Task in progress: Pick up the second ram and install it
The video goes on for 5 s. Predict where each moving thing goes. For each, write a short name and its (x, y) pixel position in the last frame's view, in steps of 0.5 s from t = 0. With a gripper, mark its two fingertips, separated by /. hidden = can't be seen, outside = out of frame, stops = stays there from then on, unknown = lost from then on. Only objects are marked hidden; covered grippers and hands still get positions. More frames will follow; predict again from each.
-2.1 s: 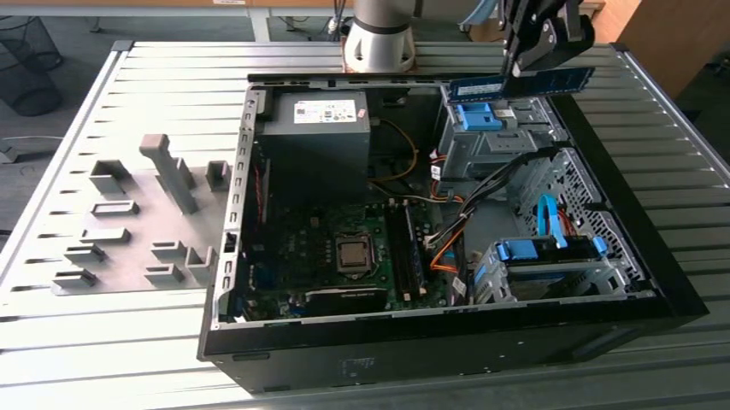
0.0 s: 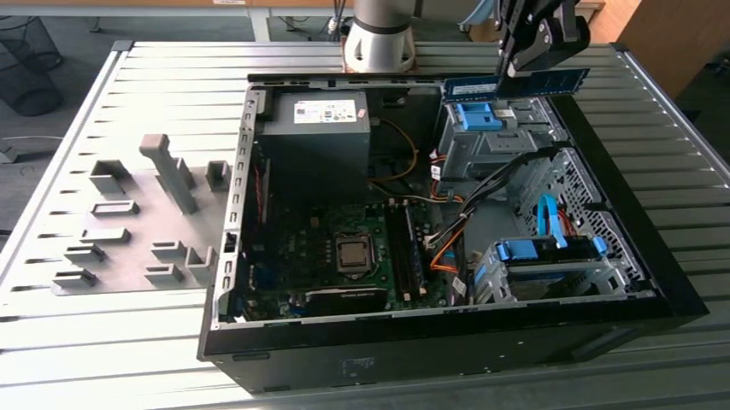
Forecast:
blue RAM stick: (516, 87) (514, 87) (512, 87) (510, 87) (508, 87) (505, 87) (503, 88) (501, 88) (497, 88) (492, 88) (487, 88)
gripper: (502, 98)/(503, 101) (502, 98)/(503, 101) (499, 98)/(500, 101) (496, 99)/(497, 102) (494, 99)/(495, 102) (492, 99)/(493, 102) (489, 99)/(491, 102) (488, 99)/(489, 102) (484, 99)/(485, 102) (479, 100)/(480, 103) (474, 100)/(475, 103)

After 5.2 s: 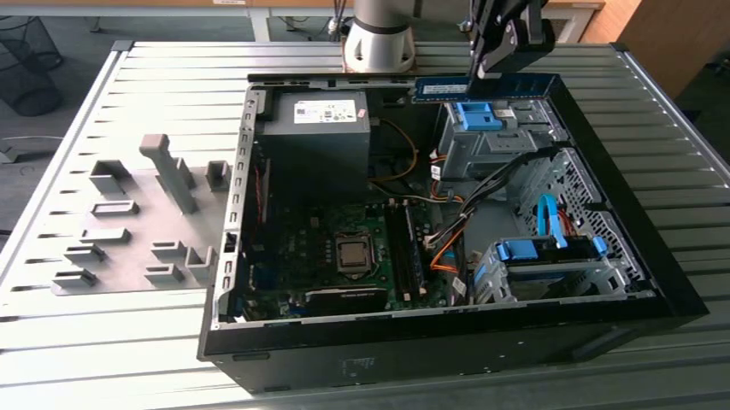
blue RAM stick: (485, 88) (476, 88) (467, 88) (459, 89) (450, 89) (439, 89) (432, 90) stops
gripper: (472, 100)/(473, 103) (467, 100)/(468, 103) (461, 100)/(462, 104) (451, 101)/(452, 104) (439, 101)/(440, 104) (428, 102)/(429, 105) (420, 102)/(421, 105) stops

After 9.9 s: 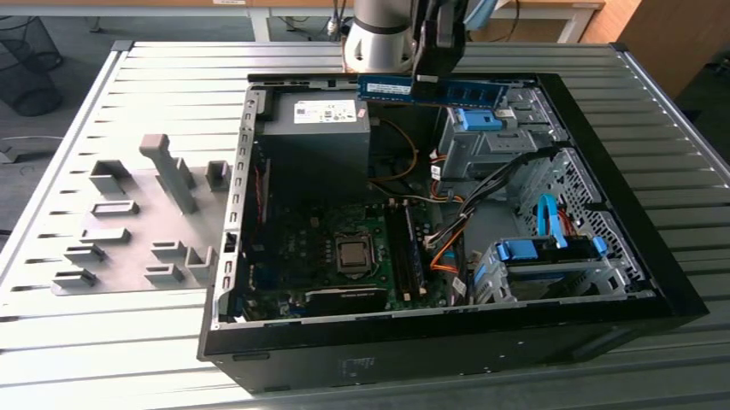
blue RAM stick: (432, 92) (432, 92) (432, 95) (433, 97) (433, 98) (433, 100) (433, 101) (433, 103) stops

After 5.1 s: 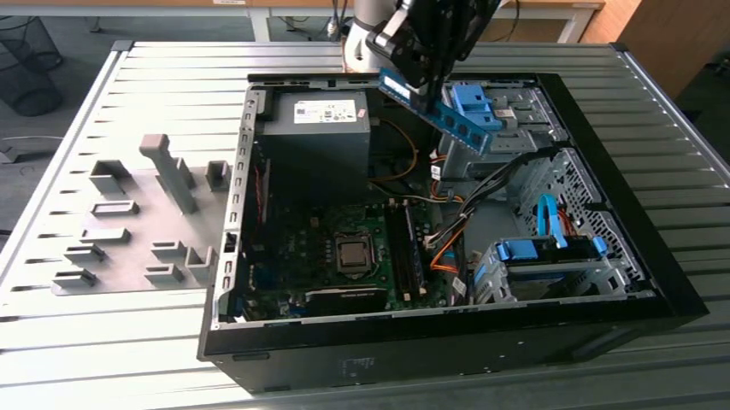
blue RAM stick: (432, 109) (432, 112) (431, 115) (430, 117) (429, 121) (427, 123) (426, 125) (425, 126) (423, 127) (421, 129) (420, 136)
gripper: (423, 116)/(420, 118) (424, 118)/(420, 120) (424, 120)/(420, 121) (424, 121)/(420, 122) (424, 122)/(420, 123) (424, 124)/(420, 124) (424, 125)/(419, 126) (423, 126)/(419, 126) (421, 126)/(417, 126) (418, 126)/(414, 126) (415, 130)/(411, 130)

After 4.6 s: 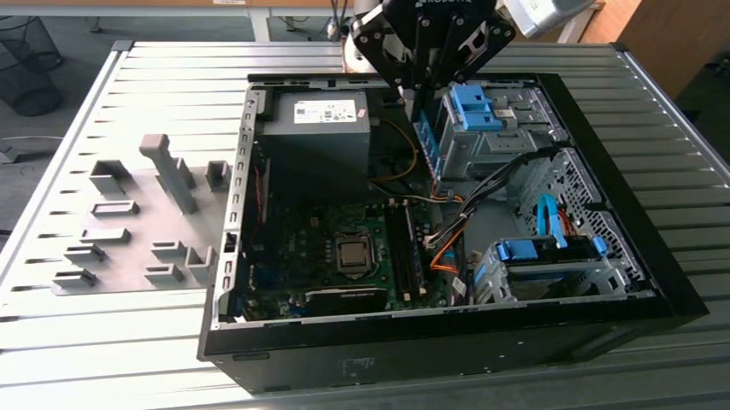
blue RAM stick: (421, 130) (419, 137) (418, 146) (417, 156) (416, 163) (416, 164) (416, 164) (415, 167) (415, 173) (414, 181) (413, 187)
gripper: (417, 126)/(413, 126) (415, 131)/(411, 131) (414, 138)/(410, 139) (413, 149)/(409, 149) (412, 154)/(408, 154) (412, 154)/(408, 154) (412, 154)/(408, 154) (412, 155)/(408, 156) (410, 161)/(406, 161) (409, 167)/(405, 167) (408, 172)/(404, 172)

